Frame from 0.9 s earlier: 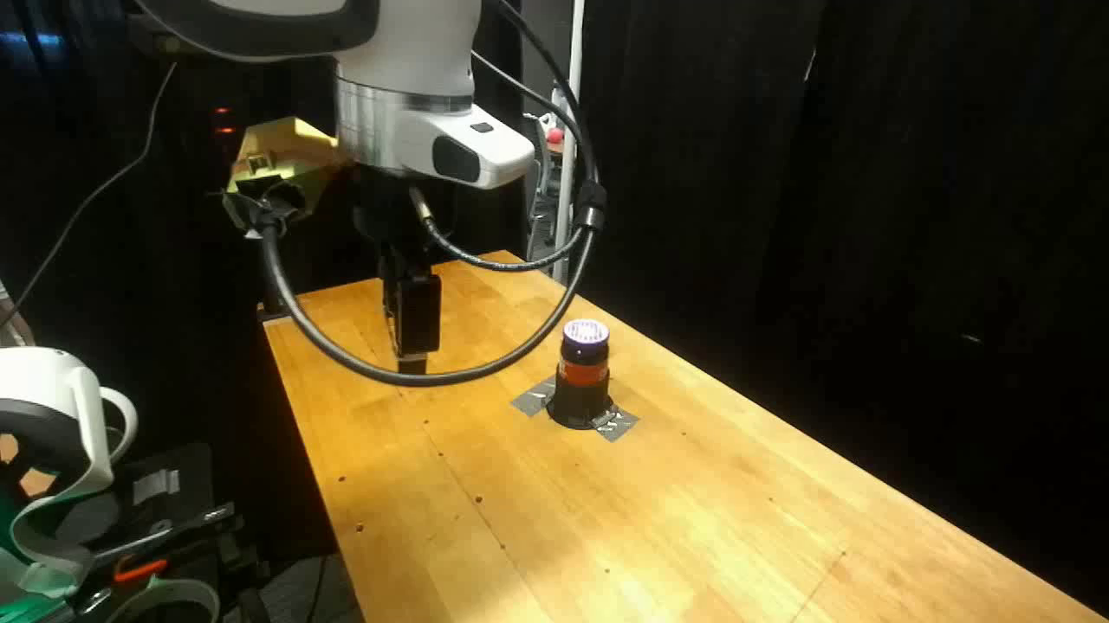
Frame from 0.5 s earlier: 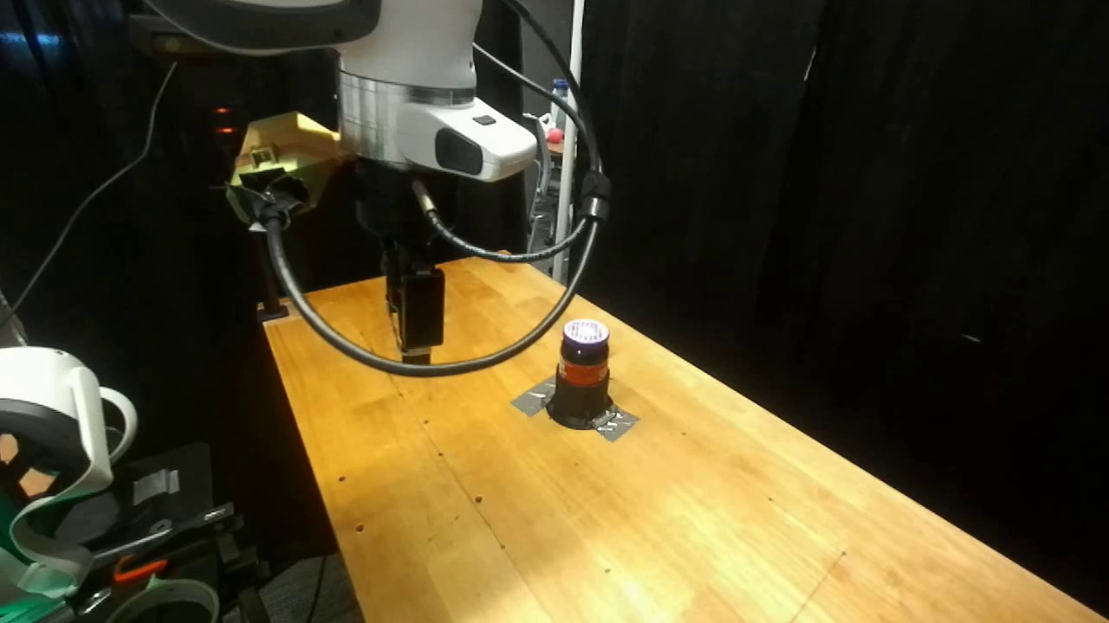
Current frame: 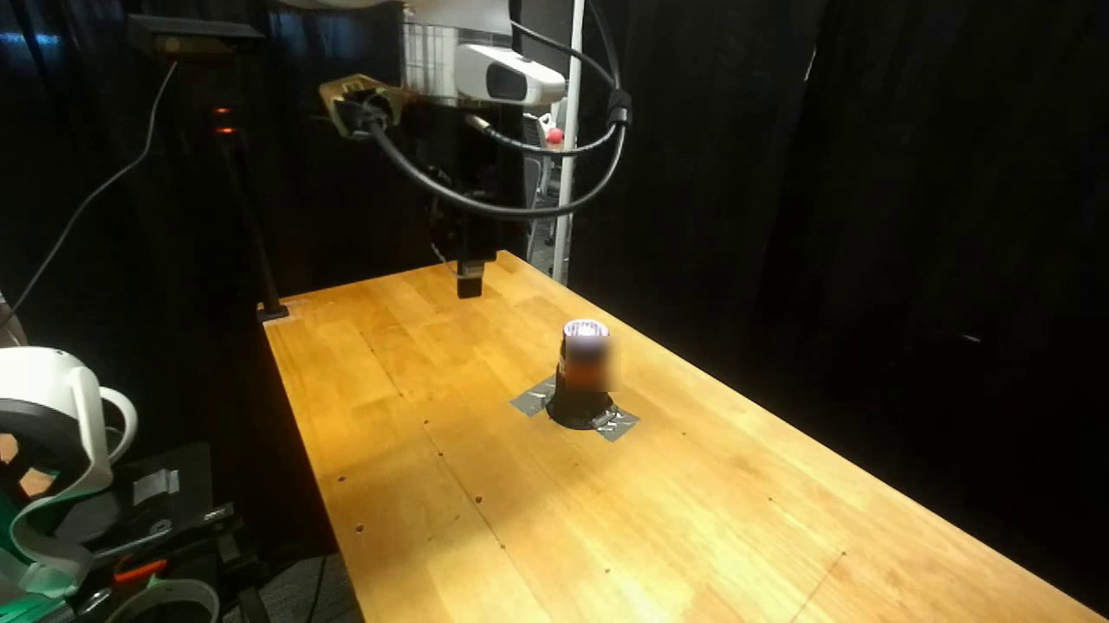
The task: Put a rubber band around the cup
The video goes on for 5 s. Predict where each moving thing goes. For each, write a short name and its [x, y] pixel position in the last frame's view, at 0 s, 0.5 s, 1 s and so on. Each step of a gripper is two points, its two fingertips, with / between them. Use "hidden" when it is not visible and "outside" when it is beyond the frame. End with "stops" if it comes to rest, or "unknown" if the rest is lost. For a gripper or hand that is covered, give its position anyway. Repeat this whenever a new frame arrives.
thin rubber band: [456, 270] [532, 239] [579, 266] [600, 314] [598, 338] [589, 342] [583, 341] [577, 343] [566, 362] stops
gripper: [471, 297]/[446, 262] [551, 256]/[524, 238] [603, 282]/[575, 264] [619, 337]/[589, 313] [614, 359]/[583, 334] [606, 366]/[573, 336] [599, 370]/[567, 334] [590, 369]/[558, 329] [579, 389]/[548, 346] [566, 395]/[540, 361] [559, 391]/[552, 380]

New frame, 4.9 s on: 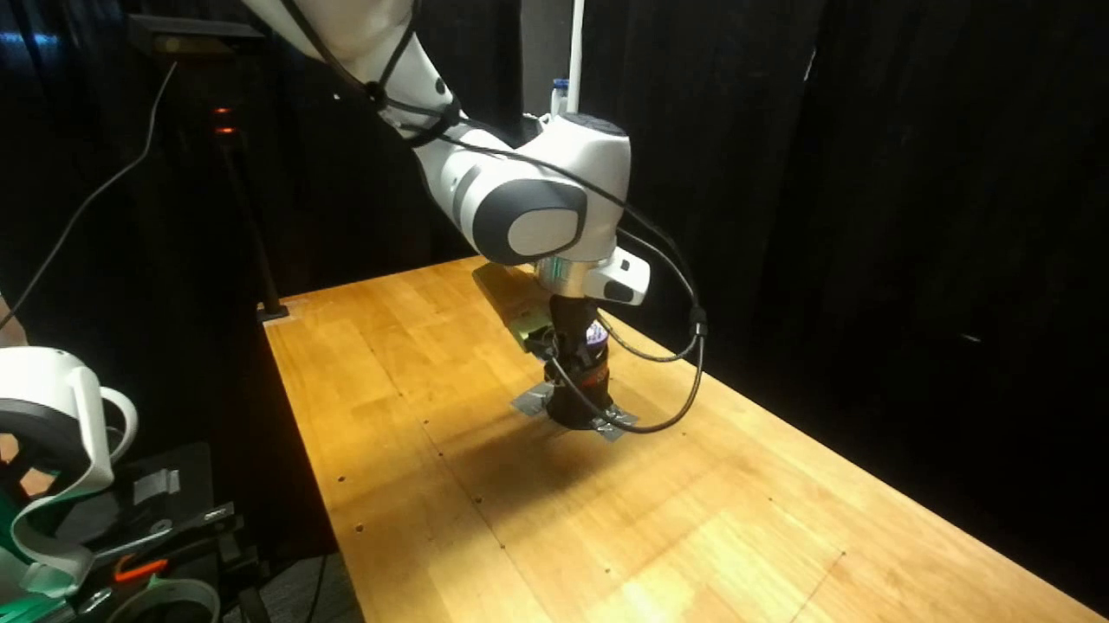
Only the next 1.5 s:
gripper: [560, 392]/[549, 378] [556, 368]/[554, 364] [551, 360]/[549, 356] [551, 359]/[548, 354]

